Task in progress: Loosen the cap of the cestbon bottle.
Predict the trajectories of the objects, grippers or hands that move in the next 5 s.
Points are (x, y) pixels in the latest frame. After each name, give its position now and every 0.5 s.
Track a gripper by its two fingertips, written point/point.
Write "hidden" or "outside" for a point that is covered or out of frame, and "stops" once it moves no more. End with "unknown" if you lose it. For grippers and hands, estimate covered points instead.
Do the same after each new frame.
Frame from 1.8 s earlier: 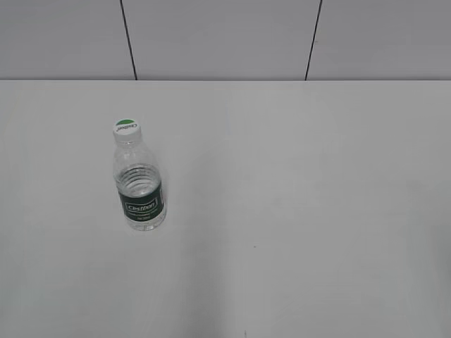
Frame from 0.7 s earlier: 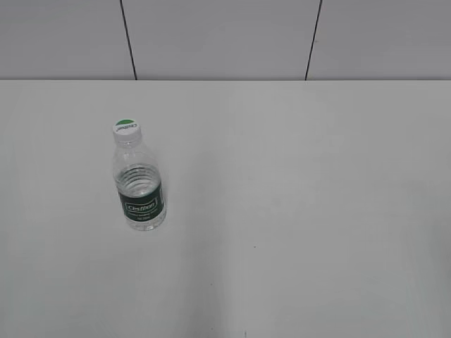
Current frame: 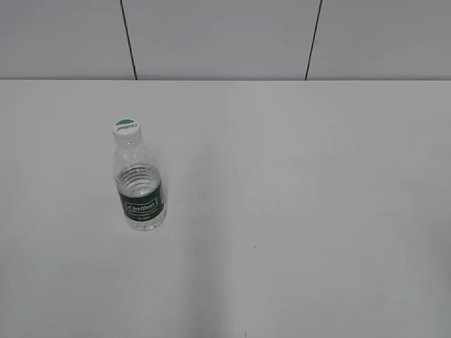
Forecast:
clear cestbon water bottle: (139, 181) (139, 181) (139, 181) (139, 181) (139, 181) (139, 181) (139, 181) (139, 181) (138, 178) (150, 180) (187, 184)
white and green bottle cap: (127, 130) (127, 130) (127, 130) (127, 130) (127, 130) (127, 130) (127, 130) (127, 130) (126, 127) (138, 128) (180, 132)
robot's left gripper: outside outside outside outside/(41, 122) (25, 116)/(71, 129) (46, 166)/(84, 189) (94, 189)/(121, 209) (120, 174)/(140, 197) (143, 174)/(159, 195) (154, 181)/(163, 196) (211, 185)/(217, 205)

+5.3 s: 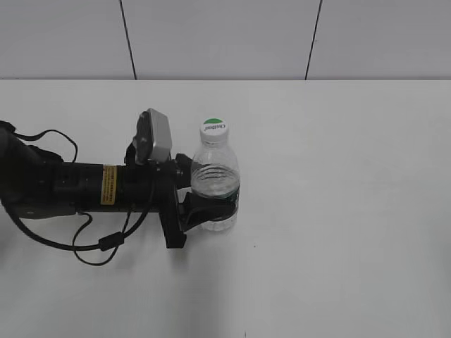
robot's right gripper: outside outside outside outside outside outside outside (347, 64)/(376, 69) (267, 74)/(295, 79) (215, 96)/(249, 102) (201, 111)/(235, 116)

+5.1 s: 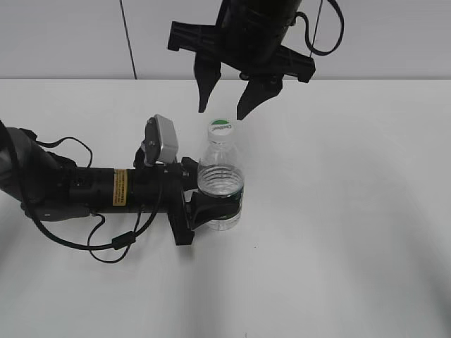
white and green bottle cap: (221, 131) (220, 130) (220, 130) (221, 130) (222, 130) (222, 130) (221, 130) (221, 130) (221, 130) (220, 124) (224, 108)
robot's right gripper: (201, 112)/(234, 117) (198, 125)/(231, 128) (198, 129)/(231, 131) (202, 139)/(232, 140) (206, 140)/(231, 141) (210, 146)/(227, 135) (217, 148)/(220, 131) (223, 149)/(215, 130) (225, 148)/(212, 131) (226, 145)/(211, 129) (228, 130)/(213, 112)

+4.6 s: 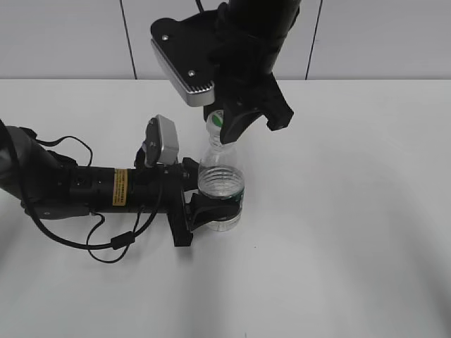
white and green bottle cap: (220, 122) (228, 102) (306, 88) (377, 92) (405, 155) (399, 174) (396, 185) (397, 186) (389, 190) stops
robot's left gripper: (235, 186)/(240, 206) (235, 187)/(240, 206) (235, 187)/(240, 206) (235, 187)/(240, 206) (234, 184)/(240, 202) (233, 182)/(239, 201) (233, 182)/(239, 200) (233, 182)/(239, 200) (233, 181)/(239, 199) (231, 172)/(240, 194) (232, 154)/(243, 178)
robot's right gripper: (226, 141)/(211, 124) (232, 121)/(220, 101) (271, 96)/(276, 78) (370, 101)/(386, 98) (392, 163)/(409, 162) (385, 181)/(402, 180) (384, 192)/(401, 190) (384, 192)/(402, 191) (378, 191)/(408, 189) (377, 168)/(408, 168) (377, 167)/(408, 166)

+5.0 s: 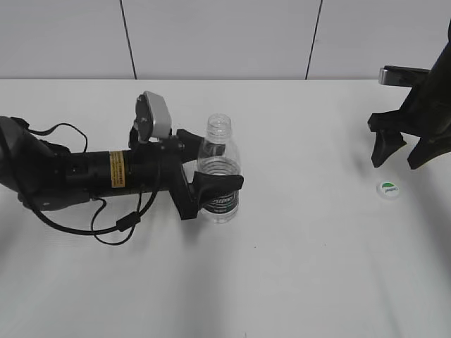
robot's left gripper: (232, 154)/(243, 178) (234, 108)/(246, 133) (195, 34)/(217, 55) (23, 24)/(65, 29) outside/(39, 103) outside/(26, 116) outside outside stops
robot's right gripper: (377, 167)/(408, 166) (383, 150)/(415, 150) (385, 102)/(418, 103) (396, 77)/(431, 79) (424, 60)/outside outside outside stops

